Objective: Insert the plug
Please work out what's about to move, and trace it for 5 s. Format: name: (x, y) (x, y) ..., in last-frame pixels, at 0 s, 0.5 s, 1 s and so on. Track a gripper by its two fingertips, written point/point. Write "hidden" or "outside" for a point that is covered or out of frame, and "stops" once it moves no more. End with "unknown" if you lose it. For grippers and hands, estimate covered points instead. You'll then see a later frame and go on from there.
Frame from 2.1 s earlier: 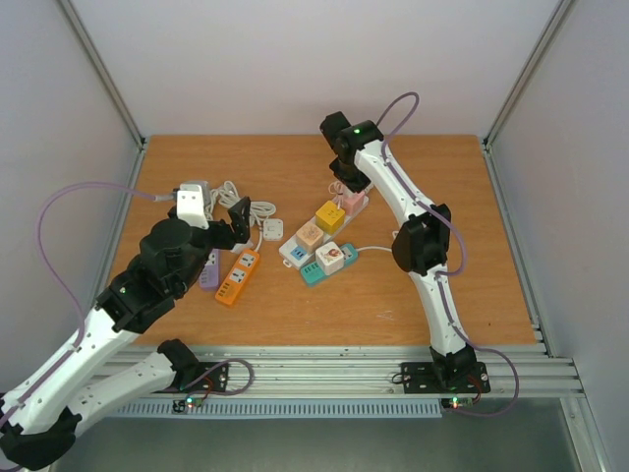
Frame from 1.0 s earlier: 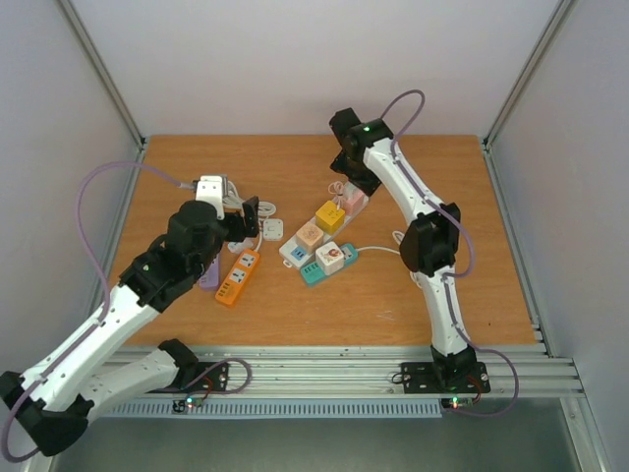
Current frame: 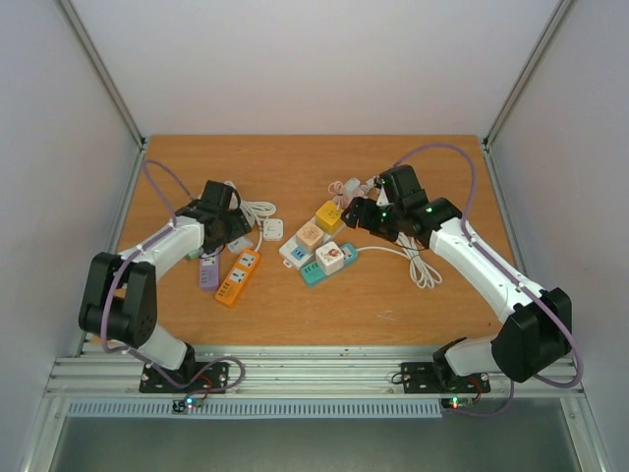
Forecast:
orange power strip: (238, 277) (238, 277) (238, 277) (238, 277) (238, 277) (238, 277) (238, 277) (238, 277) (241, 278) (253, 280) (255, 280)
white charger block: (239, 244) (239, 244) (239, 243) (240, 243) (241, 245) (242, 250) (242, 255) (245, 256) (249, 258) hidden hidden
robot's left gripper: (217, 241)/(244, 228) (228, 245)/(247, 232) (233, 249)/(248, 239) (230, 233)/(247, 227) (232, 246)/(250, 248) (240, 245)/(256, 251) (236, 248)/(250, 257) (240, 246)/(254, 256) (243, 251)/(257, 261) (254, 252)/(270, 260) (250, 250)/(273, 259)

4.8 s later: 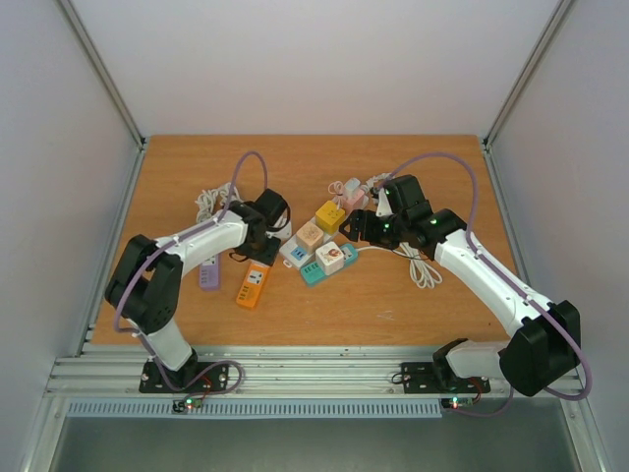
white square adapter: (282, 229) (281, 229) (281, 229) (281, 229) (281, 230) (281, 231) (277, 217) (271, 209) (266, 212) (265, 213) (278, 206)
robot's left gripper: (253, 252)/(270, 259) (245, 237)/(276, 248) (264, 207)/(291, 212) (271, 209)/(293, 211) (271, 217)/(293, 219) (271, 223)/(292, 225) (268, 214)/(288, 215) (259, 202)/(280, 198) (255, 216)/(269, 205) (252, 213)/(264, 201) (253, 203)/(272, 199)
robot's right gripper: (338, 236)/(361, 230) (339, 235)/(362, 229) (341, 237)/(364, 232) (342, 239)/(365, 234) (342, 239)/(365, 234) (342, 239)/(365, 234) (341, 239)/(364, 233) (317, 243)/(339, 230) (262, 237)/(280, 219) (255, 228)/(260, 223) (263, 225)/(266, 220)

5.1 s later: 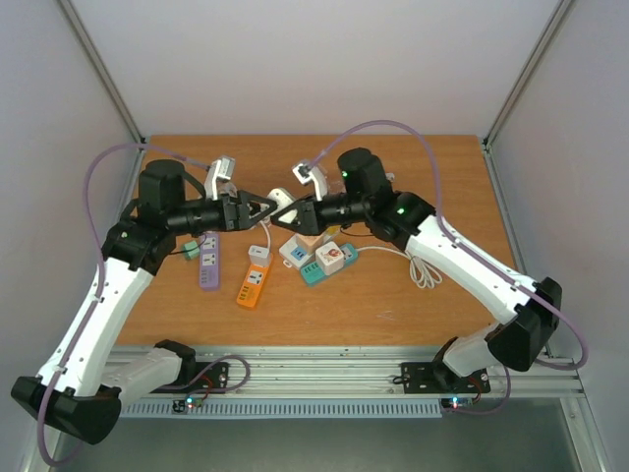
orange power strip: (255, 280) (255, 280) (255, 280) (255, 280) (255, 280) (255, 280) (255, 280) (255, 281) (263, 282) (273, 282) (276, 282)
white square adapter: (282, 205) (285, 212) (287, 216) (288, 217) (289, 219) (291, 221) (290, 234) (288, 241) (288, 244) hidden hidden
robot's left gripper: (259, 207)/(274, 206) (273, 203)/(276, 206) (277, 209)/(278, 211) (278, 210)/(279, 212) (280, 212)/(280, 213) (245, 201)/(265, 203) (215, 261)/(230, 256) (224, 281)/(235, 277) (249, 294)/(261, 289) (252, 284)/(264, 279) (242, 276)/(255, 271)
robot's right gripper: (272, 225)/(274, 220) (279, 234)/(279, 229) (278, 237)/(277, 225) (281, 232)/(280, 223) (280, 236)/(279, 230) (281, 234)/(282, 230) (284, 243)/(287, 240) (280, 254)/(284, 250) (280, 260)/(285, 257) (279, 274)/(284, 270) (277, 274)/(282, 271)

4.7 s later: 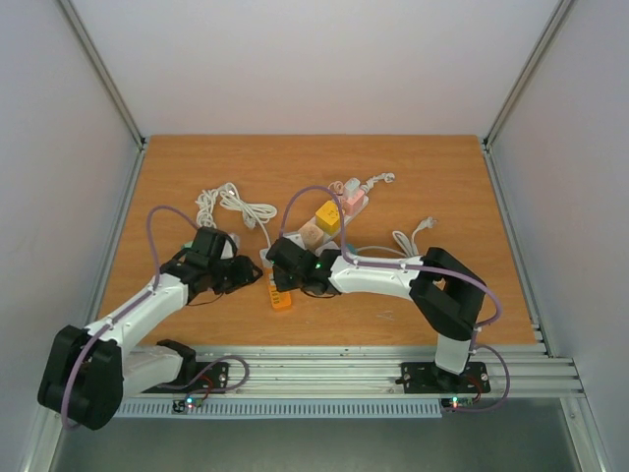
orange power strip: (277, 282) (276, 282) (275, 281) (273, 281) (270, 280) (265, 279) stops
robot's left gripper: (249, 279)/(262, 274) (237, 273)/(251, 268) (234, 274)/(248, 269) (231, 273)/(247, 268) (221, 252)/(237, 246) (208, 239)/(226, 233) (194, 235)/(218, 227) (179, 230)/(218, 220) (170, 242)/(202, 226) (175, 256)/(195, 242) (181, 250)/(201, 238)
robot's right gripper: (280, 276)/(284, 273) (274, 274)/(279, 270) (276, 277)/(281, 274) (276, 278)/(281, 274) (270, 279)/(275, 276) (264, 278)/(269, 275) (262, 280)/(270, 275) (251, 265)/(270, 253) (271, 267)/(290, 253) (284, 271)/(301, 257) (286, 268)/(302, 255)

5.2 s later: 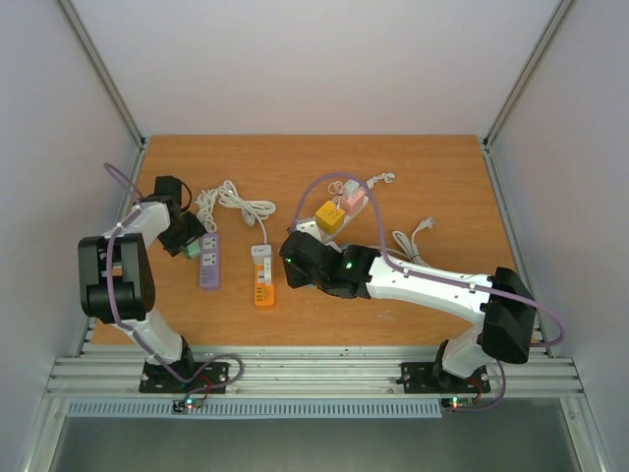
small green plug: (192, 250) (192, 249) (192, 249) (191, 249) (190, 249) hidden (241, 225) (252, 227) (264, 230) stops
robot's left gripper: (181, 250)/(200, 237) (175, 249)/(196, 235) (178, 253)/(198, 240) (178, 258)/(199, 244) (180, 257)/(196, 246) (193, 234)/(208, 223) (243, 227)/(255, 217) (273, 232)/(278, 225) (272, 236)/(275, 231) (273, 236)/(276, 232) (259, 233)/(274, 225)
robot's right gripper: (286, 268)/(302, 255) (285, 268)/(302, 256) (285, 269)/(301, 256) (285, 269)/(301, 256) (285, 269)/(301, 256) (287, 266)/(305, 251) (287, 250)/(300, 222) (280, 262)/(283, 225) (275, 252)/(275, 216) (271, 248)/(270, 225) (272, 247)/(271, 227)

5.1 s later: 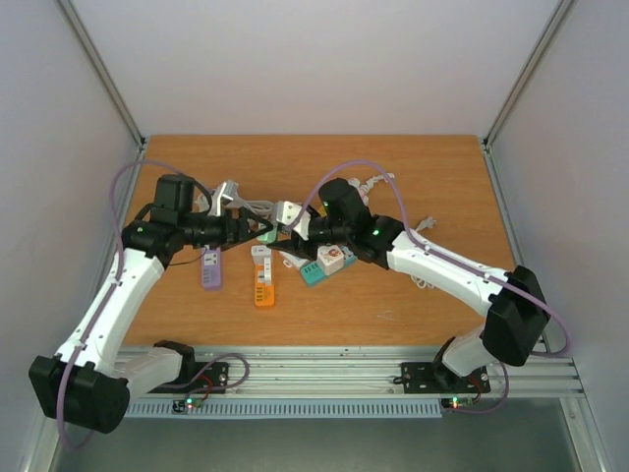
small green plug: (267, 233) (259, 239) (252, 241) (216, 243) (210, 238) (210, 238) (209, 238) (209, 238) (210, 239) (212, 238) (214, 235)
robot's left gripper: (255, 234)/(271, 228) (259, 243)/(268, 239) (250, 243)/(257, 241) (207, 243)/(216, 241) (207, 233)/(215, 232) stops
robot's right gripper: (270, 247)/(268, 228) (264, 253)/(261, 234) (268, 268)/(265, 231) (286, 271)/(296, 230) (291, 278)/(307, 241) stops

